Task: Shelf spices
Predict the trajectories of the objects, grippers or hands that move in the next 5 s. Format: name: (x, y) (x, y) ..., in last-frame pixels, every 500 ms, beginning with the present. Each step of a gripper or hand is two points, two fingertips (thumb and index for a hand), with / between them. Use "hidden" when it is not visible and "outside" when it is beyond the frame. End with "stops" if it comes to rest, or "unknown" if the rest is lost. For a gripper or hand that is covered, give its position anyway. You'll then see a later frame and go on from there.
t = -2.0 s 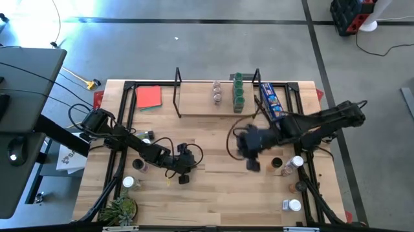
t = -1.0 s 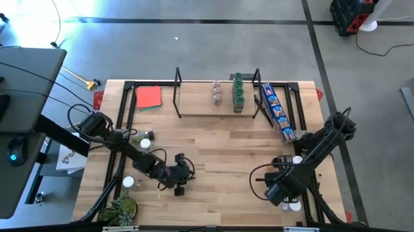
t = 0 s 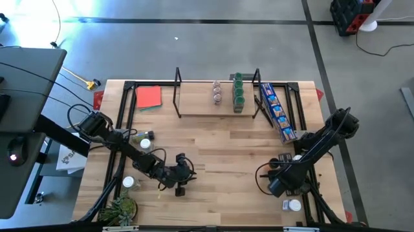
black-lidded orange spice jar: (271, 166) (269, 167) (266, 167) stops
robot's left gripper: (196, 174)/(197, 178) (196, 174)/(197, 178) (196, 174)/(197, 178) (191, 173)/(191, 177) (171, 168)/(171, 172) stops
robot's right gripper: (289, 180)/(287, 169) (288, 181)/(286, 174) (279, 197)/(278, 189) (246, 210)/(243, 202) (222, 173)/(217, 168) (218, 148)/(212, 140) (219, 151)/(218, 138) (213, 150)/(218, 140) (209, 138)/(212, 133) (213, 112)/(217, 107) (214, 108)/(219, 102)

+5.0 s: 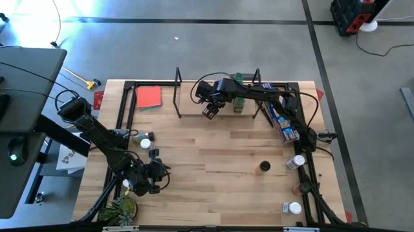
white-lidded spice jar: (148, 146) (148, 146) (148, 146) (148, 146) (148, 146) (148, 146) hidden hidden hidden (181, 129) (191, 90)
robot's left gripper: (171, 168)/(171, 172) (171, 169)/(171, 173) (171, 169)/(171, 173) (171, 170)/(171, 174) (152, 161)/(152, 165) (138, 140)/(144, 147) (141, 139)/(150, 145) (143, 142)/(151, 147) (152, 139)/(156, 144) (189, 118)/(189, 127) (187, 80)/(186, 87)
robot's right gripper: (214, 108)/(219, 102) (214, 108)/(218, 103) (213, 109)/(219, 102) (212, 106)/(217, 98) (204, 144)/(209, 134) (210, 161)/(216, 151) (211, 161)/(217, 151) (211, 163)/(218, 152) (217, 168)/(223, 158) (228, 171)/(233, 161) (233, 173)/(236, 162)

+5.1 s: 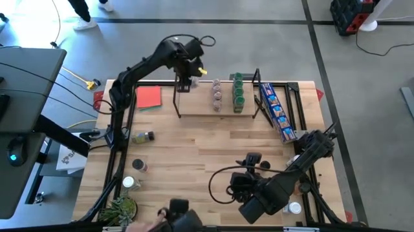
hand on the left: (162, 226)/(164, 212) (162, 221)/(165, 205) (163, 217)/(166, 198) (163, 212)/(168, 191) (161, 216)/(164, 194) (159, 220)/(162, 197) outside outside outside outside outside
robot's left gripper: (189, 76)/(188, 83) (185, 77)/(183, 83) (185, 76)/(183, 85) (186, 76)/(184, 85) (187, 73)/(185, 84) (184, 65)/(185, 77) (190, 65)/(194, 78) (188, 90)/(190, 106) (182, 94)/(184, 110) (177, 101)/(178, 117) (148, 88)/(155, 102)
robot's right gripper: (234, 173)/(237, 161) (235, 173)/(238, 161) (233, 172)/(237, 160) (233, 172)/(237, 160) (233, 172)/(237, 160) (241, 180)/(244, 167) (276, 222)/(275, 207) (294, 223)/(291, 210) (298, 213)/(298, 202) (296, 215)/(296, 198) (291, 216)/(291, 206)

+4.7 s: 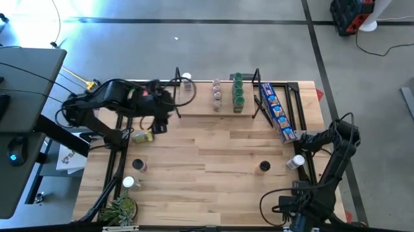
robot's left gripper: (168, 98)/(171, 113) (143, 89)/(149, 103) (156, 107)/(160, 120) (180, 145)/(180, 159) (182, 153)/(183, 166) (187, 159)/(188, 172) (183, 160)/(184, 173) (177, 155)/(178, 168) (176, 158)/(177, 171) (180, 155)/(182, 168) (179, 145)/(183, 157)
robot's right gripper: (295, 216)/(295, 200) (281, 215)/(283, 205) (235, 183)/(240, 176) (221, 159)/(226, 154) (209, 155)/(214, 151) (205, 155)/(211, 149) (205, 153)/(209, 144) (207, 164)/(205, 153) (209, 161)/(203, 148) (208, 162)/(203, 153) (190, 147)/(190, 139)

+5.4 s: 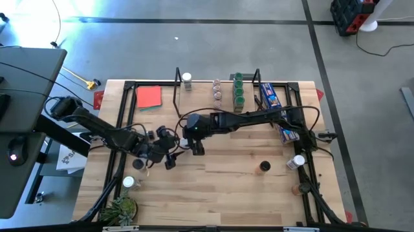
white-lidded spice jar: (185, 144) (184, 144) (183, 143) (187, 130) (191, 101) (189, 94) (188, 93) (188, 93) stops
robot's left gripper: (180, 139)/(184, 151) (181, 135)/(185, 146) (182, 135)/(187, 145) (189, 129)/(190, 138) (194, 94)/(194, 102) (191, 89)/(192, 97) (191, 85)/(191, 95) (189, 82)/(190, 90) (190, 81)/(191, 88) (197, 89)/(199, 97) (205, 121)/(206, 129)
robot's right gripper: (185, 145)/(184, 134) (207, 141)/(207, 129) (222, 139)/(224, 127) (245, 145)/(250, 134) (246, 153)/(253, 143) (243, 154)/(250, 143) (242, 154)/(249, 143) (242, 154)/(249, 144) (242, 154)/(249, 144) (254, 161)/(258, 148) (295, 173)/(292, 160)

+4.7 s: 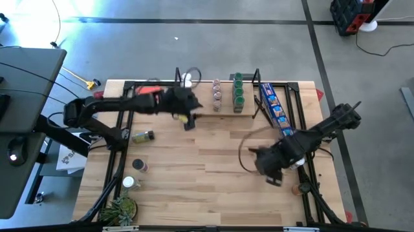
white-lidded spice jar: (295, 162) hidden hidden hidden hidden hidden (192, 147) (199, 148) stops
robot's left gripper: (203, 106)/(204, 114) (204, 125)/(205, 133) (204, 125)/(205, 133) (205, 124)/(205, 133) (205, 133)/(205, 141) (186, 144)/(187, 150) (187, 143)/(188, 149) (189, 156)/(188, 162) (193, 144)/(193, 149) (193, 155)/(193, 159) (197, 139)/(196, 147)
robot's right gripper: (272, 174)/(275, 161) (299, 169)/(295, 156) (302, 165)/(298, 155) (276, 157)/(277, 149) (237, 143)/(238, 136) (213, 141)/(209, 135) (211, 138)/(205, 126) (221, 152)/(223, 140) (202, 157)/(207, 146) (212, 150)/(217, 139) (226, 149)/(232, 138)

